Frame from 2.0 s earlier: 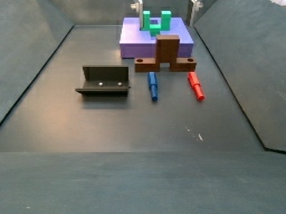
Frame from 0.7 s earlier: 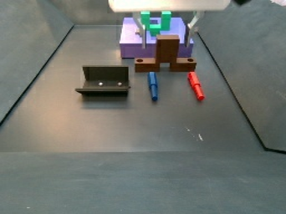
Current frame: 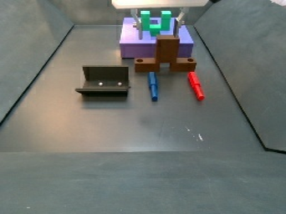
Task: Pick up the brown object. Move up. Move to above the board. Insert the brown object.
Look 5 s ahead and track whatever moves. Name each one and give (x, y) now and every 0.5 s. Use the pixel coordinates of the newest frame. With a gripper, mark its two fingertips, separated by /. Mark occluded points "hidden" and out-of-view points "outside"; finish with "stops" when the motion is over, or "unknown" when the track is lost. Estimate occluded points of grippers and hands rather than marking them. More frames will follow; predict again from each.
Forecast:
brown T-shaped block: (166, 55) (166, 55) (166, 55) (166, 55) (166, 55) (166, 55) (166, 55) (168, 53) (168, 51) (168, 49) (168, 41)
gripper: (140, 37)/(173, 36) (145, 34)/(175, 32) (151, 34)/(181, 32) (153, 39)/(183, 36) (155, 43)/(184, 40) (155, 48)/(183, 46) (154, 51)/(182, 49) (161, 49)/(174, 48) (161, 47)/(174, 47) (161, 44)/(174, 43) (159, 39)/(172, 39)

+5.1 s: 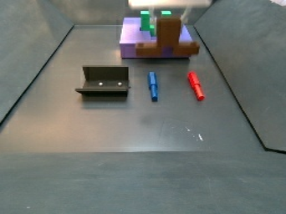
brown T-shaped block: (168, 39) (172, 13) hidden hidden hidden hidden hidden hidden hidden (155, 4) (155, 7)
gripper: (160, 32)/(173, 32) outside outside outside outside outside outside outside outside outside outside

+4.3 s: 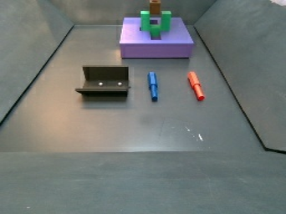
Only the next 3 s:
brown T-shaped block: (155, 2) (155, 6) (155, 10) (156, 13) (156, 18) (157, 20) (155, 24)
gripper: outside outside outside outside/(156, 2) (156, 5)/(156, 8) (157, 8)/(157, 12) (154, 13)/(155, 17)

